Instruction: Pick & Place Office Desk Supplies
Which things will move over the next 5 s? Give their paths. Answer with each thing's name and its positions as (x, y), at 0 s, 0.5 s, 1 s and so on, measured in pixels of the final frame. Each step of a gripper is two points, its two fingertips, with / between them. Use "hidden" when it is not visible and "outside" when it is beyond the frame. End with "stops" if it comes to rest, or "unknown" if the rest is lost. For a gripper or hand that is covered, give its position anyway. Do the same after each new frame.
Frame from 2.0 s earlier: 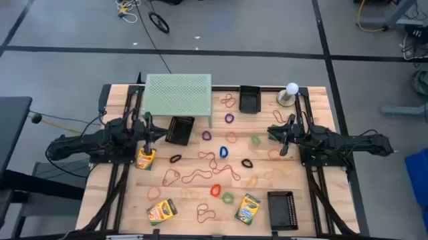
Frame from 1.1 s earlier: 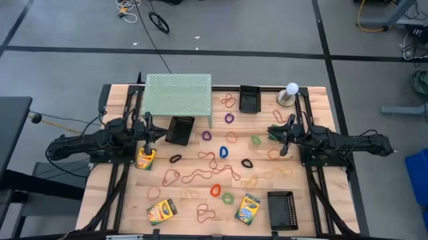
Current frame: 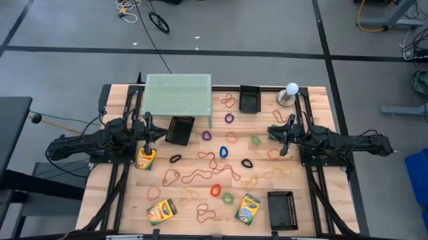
black plastic basket: (250, 99) (250, 99) (250, 99) (250, 99) (250, 99) (250, 99) (250, 99) (250, 99) (250, 99) (250, 95) (238, 79)
robot's right gripper: (267, 130)/(268, 128) (267, 130)/(268, 128) (267, 130)/(268, 128) (268, 128)/(269, 126) (272, 118)/(272, 117) (259, 114)/(259, 114) (251, 121)/(251, 121) (247, 112)/(250, 108) (248, 111)/(249, 107) (249, 109)/(249, 109) (227, 89)/(227, 88)

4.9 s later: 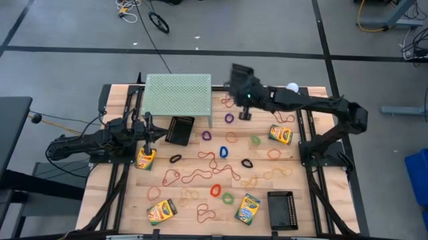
black plastic basket: (241, 79) (223, 80) (205, 82) (193, 83) (192, 84) (192, 86) stops
robot's left gripper: (169, 131)/(169, 132) (169, 131)/(169, 132) (169, 131)/(169, 132) (169, 131)/(169, 132) (169, 131)/(169, 132) (169, 131)/(169, 132) (169, 131)/(169, 133) (163, 116)/(163, 117) (164, 114)/(164, 114) (179, 104)/(179, 107) (189, 92)/(188, 98)
robot's right gripper: (236, 95)/(236, 94) (209, 92)/(209, 92) (207, 95)/(207, 95) (206, 96)/(206, 96) (206, 97)/(205, 96) (206, 99)/(204, 97) (204, 98)/(202, 94) (226, 100)/(226, 99) (238, 116)/(238, 116) (240, 121)/(240, 121) (240, 121)/(240, 121)

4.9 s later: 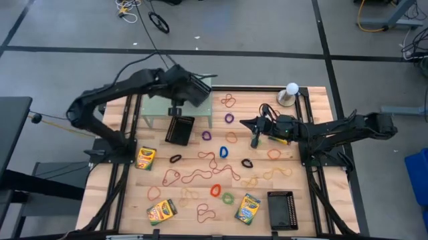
black plastic basket: (192, 89) (192, 89) (187, 85) (170, 78) (161, 75) (160, 74) (161, 76) stops
robot's left gripper: (187, 94)/(186, 100) (189, 96)/(187, 102) (185, 94)/(185, 94) (163, 86)/(163, 86) (162, 82)/(162, 82) (160, 82)/(160, 83) (162, 84)/(162, 85) (161, 85)/(161, 86) (161, 84)/(161, 87) (160, 82)/(160, 87) (157, 82)/(157, 88)

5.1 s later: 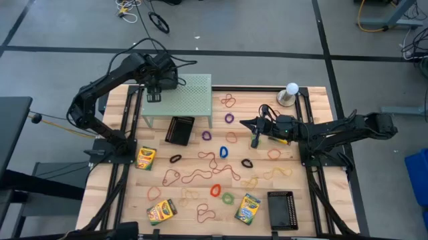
black plastic basket: (282, 211) (282, 211) (282, 211) (282, 211) (282, 211) (282, 211) (282, 211) (282, 211) (278, 209) (244, 169) (215, 153)
robot's left gripper: (156, 81)/(156, 89) (151, 82)/(151, 91) (148, 78)/(149, 87) (155, 94)/(155, 98) (198, 123)/(198, 123) (209, 134)/(209, 135) (205, 137)/(205, 137) (205, 135)/(205, 135) (203, 130)/(203, 130) stops
robot's right gripper: (240, 122)/(240, 121) (240, 122)/(240, 122) (240, 122)/(240, 122) (238, 127)/(238, 127) (238, 127)/(238, 127) (246, 135)/(246, 135) (269, 172)/(269, 167) (278, 195)/(277, 189) (274, 191)/(274, 190) (251, 155)/(251, 154) (226, 145)/(226, 145)

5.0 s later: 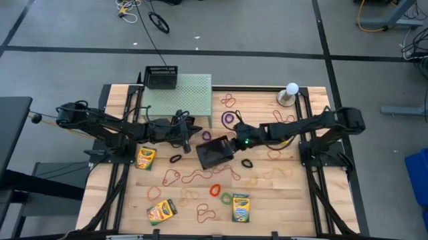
black plastic basket: (215, 153) (213, 141) (211, 142) (211, 142) (212, 142) (212, 142) (212, 142) (214, 144) (217, 146) (208, 103) (198, 81)
robot's left gripper: (202, 128)/(202, 129) (203, 133)/(203, 133) (204, 141)/(204, 141) (203, 149)/(203, 150) (208, 152)/(208, 152) (216, 156)/(216, 157) (215, 150)/(216, 157) (215, 154)/(215, 155) (215, 153)/(215, 153) (206, 106)/(206, 107) (198, 87)/(198, 87)
robot's right gripper: (226, 145)/(226, 145) (226, 137)/(226, 137) (224, 137)/(226, 137) (232, 138)/(235, 135) (238, 137)/(238, 136) (239, 129)/(239, 129) stops

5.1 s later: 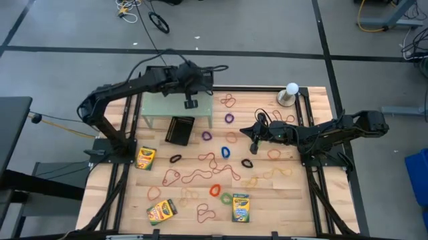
robot's left gripper: (197, 85)/(197, 86) (194, 82)/(194, 83) (194, 82)/(194, 84) (195, 83)/(195, 87) (195, 83)/(195, 88) (185, 94)/(185, 96) (181, 88)/(181, 89) (179, 87)/(179, 87) (180, 88)/(180, 89) (179, 87)/(179, 87) (191, 110)/(191, 111)

